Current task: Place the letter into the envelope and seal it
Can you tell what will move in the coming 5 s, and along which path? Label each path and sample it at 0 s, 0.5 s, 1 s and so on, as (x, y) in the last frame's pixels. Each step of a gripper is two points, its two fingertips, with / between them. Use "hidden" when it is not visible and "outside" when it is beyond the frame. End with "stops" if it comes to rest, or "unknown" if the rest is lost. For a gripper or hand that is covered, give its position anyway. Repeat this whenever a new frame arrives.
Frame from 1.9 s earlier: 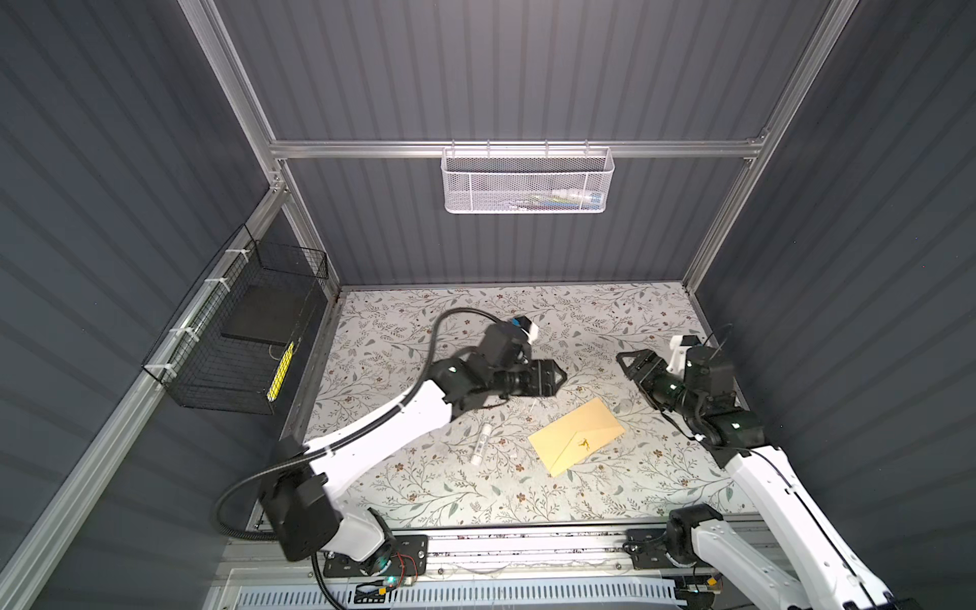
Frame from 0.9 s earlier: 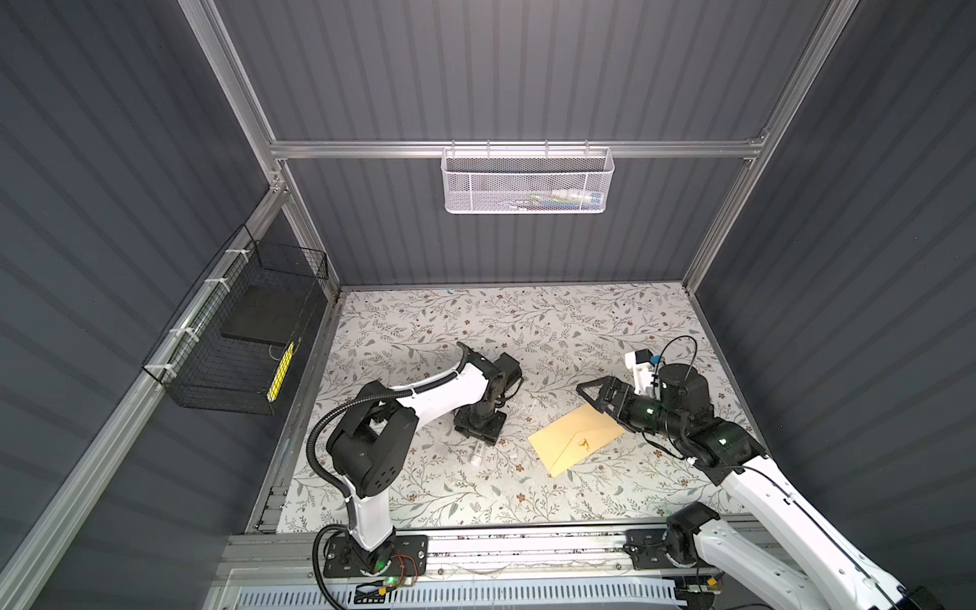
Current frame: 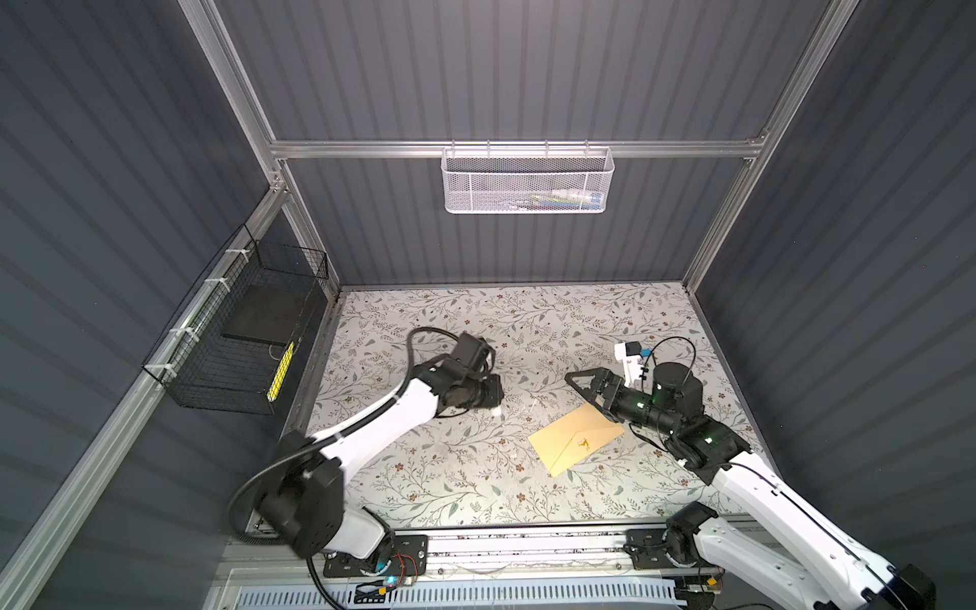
white glue stick: (496, 401) (515, 308) (517, 305) (517, 310) (517, 311) (525, 319) (531, 331) (528, 321) (523, 305) stops
robot's left gripper: (495, 399)/(502, 399) (519, 307)/(521, 303) (525, 304)/(525, 300) (524, 309)/(523, 305) (523, 311)/(523, 306) (528, 318)/(529, 313) (534, 332)/(536, 327) (529, 319)/(531, 315) (529, 304)/(530, 301) stops
robot's right gripper: (566, 378)/(582, 390) (540, 334)/(538, 350) (533, 315)/(529, 327) (532, 314)/(529, 322) (536, 321)/(534, 325) (536, 330)/(537, 333) (536, 350)/(543, 346) (555, 350)/(582, 345) (537, 325)/(534, 340) (534, 318)/(528, 326) (532, 321)/(529, 325)

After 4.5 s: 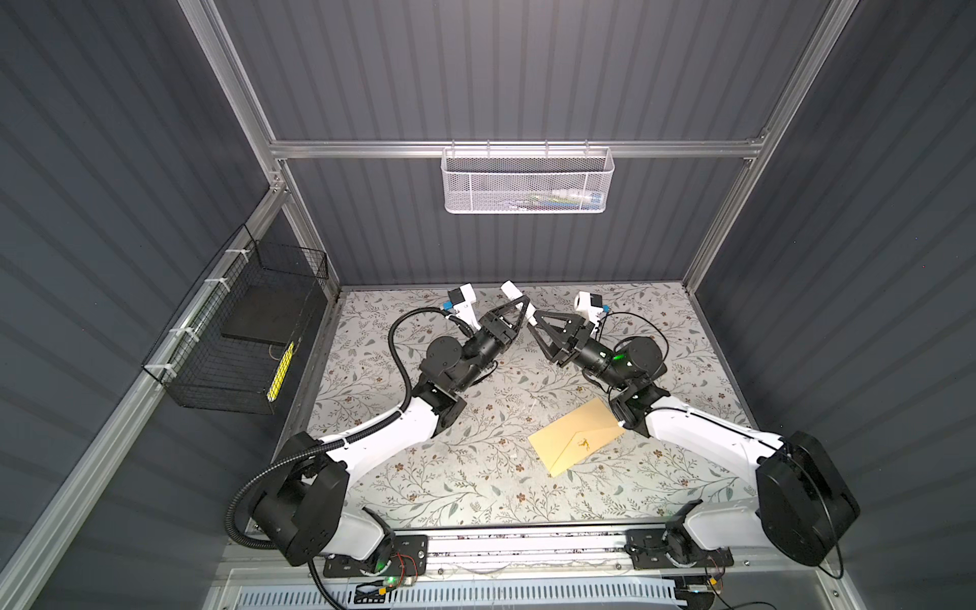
white glue stick: (520, 302) (520, 302) (530, 311) (537, 317) (531, 307) (529, 305) (527, 305) (526, 306) (525, 306) (529, 314) (533, 324)
robot's left gripper: (527, 302)/(528, 299) (525, 302)/(527, 299) (535, 307)/(537, 304) (539, 316)/(542, 312) (535, 306)/(537, 303) (533, 302)/(535, 299) (531, 305)/(533, 302) (530, 306)/(532, 302) (530, 306)/(532, 303) (532, 312)/(534, 308) (534, 322)/(536, 318)
robot's right gripper: (534, 318)/(528, 326) (532, 321)/(529, 325) (536, 329)/(539, 330) (532, 348)/(555, 336) (571, 330)/(583, 334) (537, 328)/(534, 339) (534, 325)/(530, 333) (537, 324)/(534, 330) (536, 324)/(534, 329) (537, 333)/(539, 335) (528, 351)/(547, 345)

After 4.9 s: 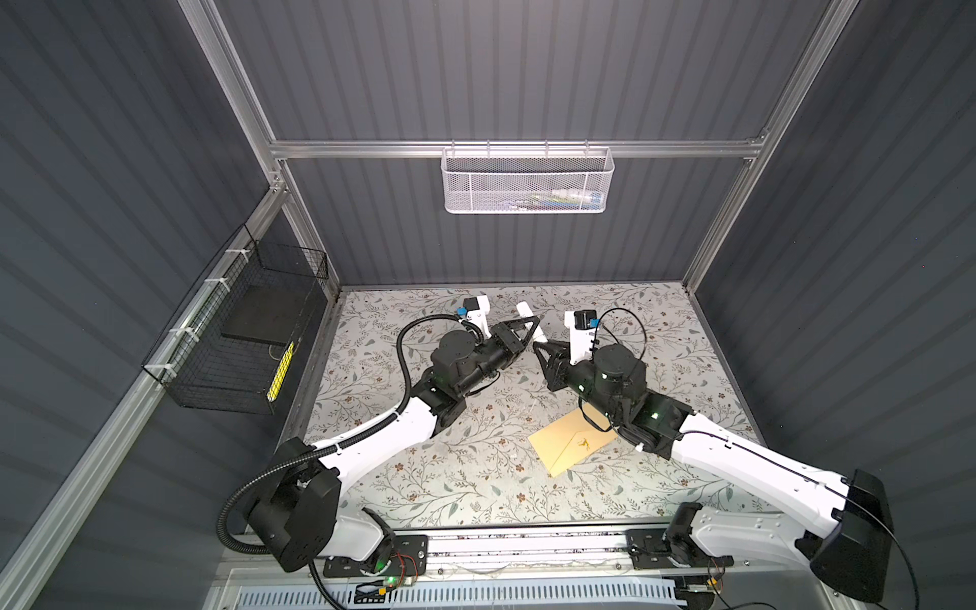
robot's right gripper: (533, 345)/(542, 342) (570, 353)/(598, 349) (569, 347)/(571, 360) (546, 338)/(538, 347) (535, 329)/(527, 336) (527, 331)/(522, 335) (526, 334)/(524, 337) (524, 343)/(535, 338) (559, 348)/(582, 342) (533, 333)/(531, 341) (536, 327)/(531, 333)

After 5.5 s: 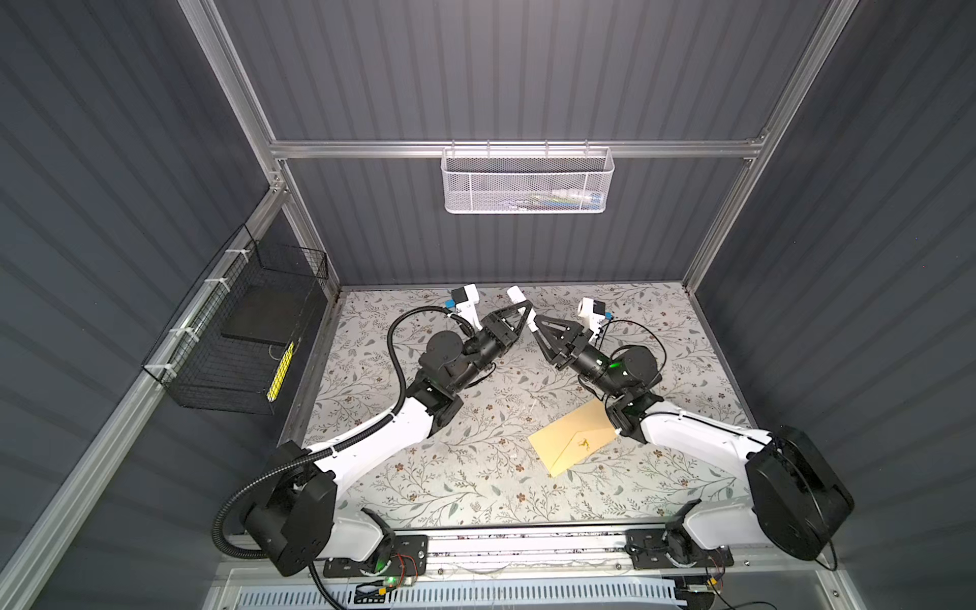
robot's right gripper: (535, 321)/(531, 326) (534, 323)/(532, 326) (525, 330)/(532, 329) (530, 359)/(560, 349) (538, 323)/(535, 332) (541, 320)/(531, 327) (530, 328)/(524, 333) (527, 332)/(524, 335) (516, 349)/(528, 345) (549, 353)/(577, 346) (538, 325)/(534, 336)

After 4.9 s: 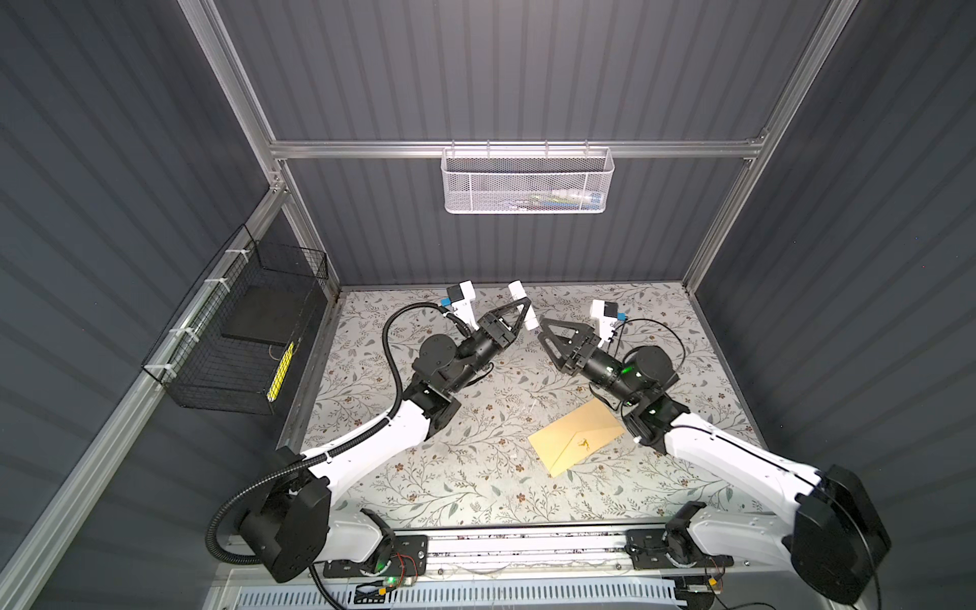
white glue stick: (523, 305) (523, 305) (523, 307) (524, 307) (526, 311) (530, 321) (532, 341) (532, 363) (538, 369) stops
robot's left gripper: (527, 304)/(529, 301) (527, 303)/(529, 300) (527, 305)/(529, 302) (526, 303)/(528, 301) (531, 312)/(533, 309) (532, 319)/(535, 316) (532, 344)/(539, 348) (531, 363)/(537, 371) (538, 370)/(544, 378) (538, 373)/(543, 382) (532, 374)/(543, 391)
robot's right gripper: (542, 325)/(540, 335) (537, 322)/(528, 329) (531, 322)/(525, 327) (529, 324)/(525, 327) (525, 336)/(531, 336) (541, 355)/(569, 344) (579, 341)/(599, 346) (549, 360)/(568, 366) (531, 365)/(548, 369) stops

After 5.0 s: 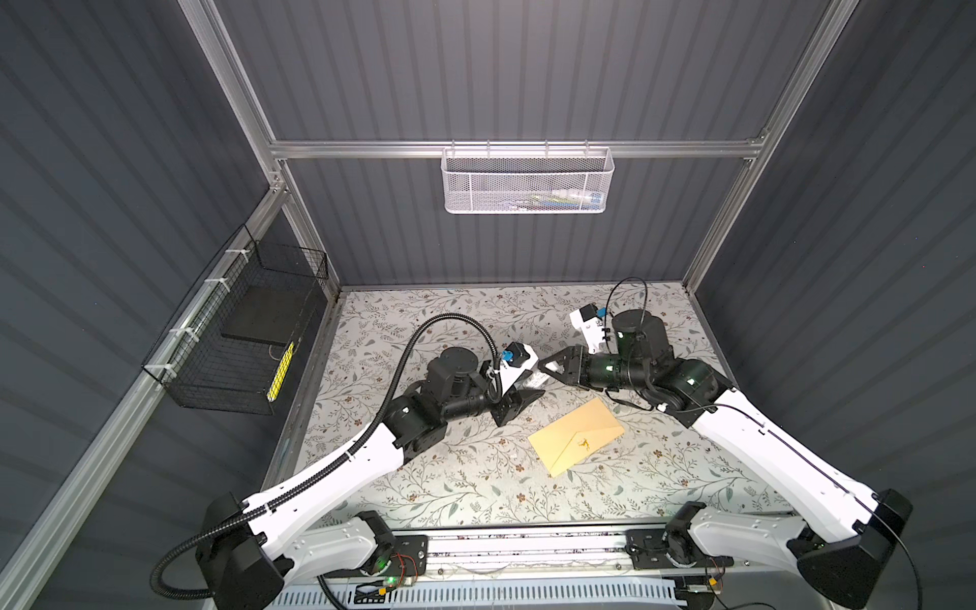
white glue stick: (541, 375) (541, 375) (540, 377) (534, 387) (527, 398) (526, 403) (526, 404) (526, 404) (527, 402) stops
robot's left gripper: (532, 374)/(543, 391) (533, 381)/(542, 395) (535, 383)/(540, 391) (527, 390)/(532, 400) (521, 403)/(525, 412) stops
robot's right gripper: (538, 366)/(544, 368) (539, 366)/(544, 368) (536, 366)/(549, 371) (576, 364)/(605, 373) (608, 399)/(642, 410) (618, 408)/(639, 414) (621, 406)/(638, 411) (619, 404)/(632, 408) (620, 399)/(631, 402) (622, 401)/(632, 403) (624, 387)/(632, 390)

